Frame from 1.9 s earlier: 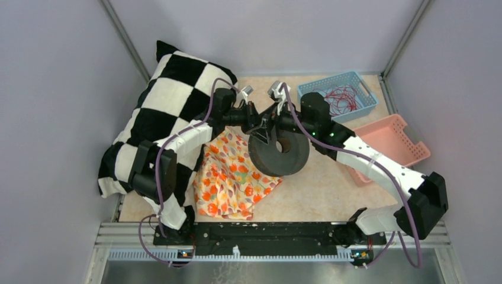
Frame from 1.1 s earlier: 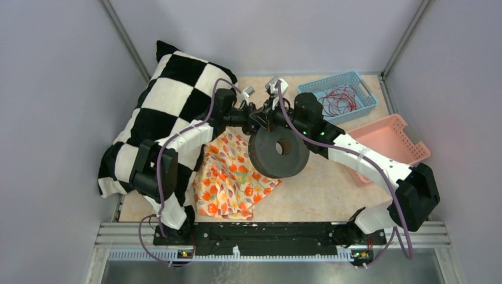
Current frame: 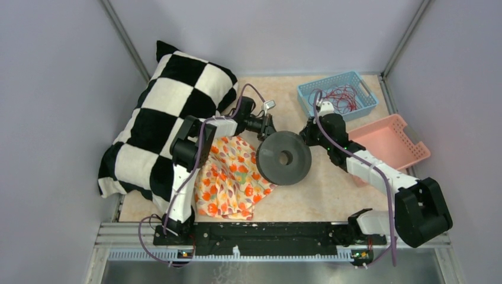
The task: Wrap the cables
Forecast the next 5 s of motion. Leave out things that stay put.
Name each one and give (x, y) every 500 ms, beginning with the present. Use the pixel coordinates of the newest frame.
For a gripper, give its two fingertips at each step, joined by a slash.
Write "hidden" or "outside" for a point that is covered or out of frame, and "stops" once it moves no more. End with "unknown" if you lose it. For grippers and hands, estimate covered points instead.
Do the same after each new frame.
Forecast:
dark grey cable spool: (283, 158) (282, 162) (281, 167) (281, 169) (281, 169) (281, 169) (280, 169) (282, 171) (284, 171) (288, 168) (289, 167)
robot's left gripper: (283, 142)/(283, 142) (283, 139)/(285, 138) (278, 137)/(285, 136) (263, 114)/(274, 116) (251, 164)/(263, 166) (257, 187)/(269, 188) (266, 185)/(277, 185) (267, 185)/(278, 185) (270, 184)/(281, 184) (278, 180)/(287, 180) (279, 179)/(289, 179)
robot's right gripper: (300, 133)/(300, 133) (302, 143)/(302, 143) (302, 144)/(302, 144) (305, 151)/(305, 151) (308, 158)/(308, 158) (308, 161)/(308, 161) (307, 164)/(307, 164) (312, 169)/(312, 169) (308, 176)/(308, 176) (305, 182)/(305, 182) (303, 182)/(305, 185)

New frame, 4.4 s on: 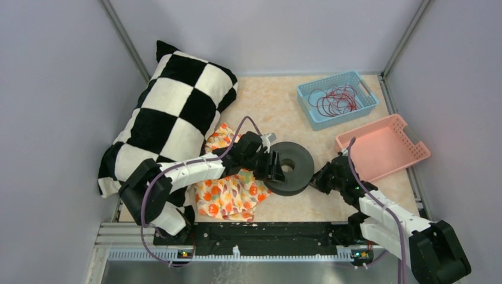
robot's left gripper: (276, 181)/(286, 181) (279, 179)/(288, 179) (279, 179)/(289, 179) (280, 170)/(292, 172) (261, 146)/(275, 146) (207, 145)/(221, 137) (197, 152)/(209, 143) (198, 154)/(211, 145) stops
robot's right gripper: (305, 180)/(305, 180) (302, 182)/(305, 185) (307, 183)/(309, 186) (313, 173)/(318, 176) (312, 146)/(323, 147) (252, 123)/(259, 117) (250, 143)/(253, 139) (253, 144)/(256, 140) (253, 147)/(257, 143) (255, 151)/(258, 147) (251, 145)/(255, 139)

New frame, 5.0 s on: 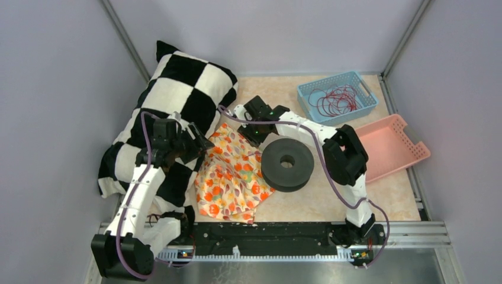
dark grey cable spool: (287, 165) (287, 165) (287, 165) (287, 165) (287, 165) (288, 167) (291, 170) (291, 172) stops
thin black cable: (254, 154) (254, 154) (256, 152) (261, 144) (270, 137) (275, 136) (281, 137) (284, 140) (277, 146) (273, 147) (273, 147)
robot's left gripper: (200, 154)/(213, 145) (200, 154)/(213, 145) (201, 154)/(213, 145) (211, 154)/(222, 147) (238, 171)/(249, 167) (251, 163)/(263, 161) (259, 168)/(273, 168) (260, 168)/(274, 168) (263, 166)/(276, 167) (262, 160)/(276, 161) (234, 118)/(254, 116)
robot's right gripper: (251, 145)/(255, 140) (256, 155)/(260, 148) (257, 153)/(258, 153) (261, 145)/(261, 145) (270, 137)/(270, 137) (280, 139)/(280, 139) (284, 141)/(285, 141) (289, 143)/(289, 143) (293, 144)/(296, 143) (302, 138)/(311, 136) (327, 107)/(355, 107)

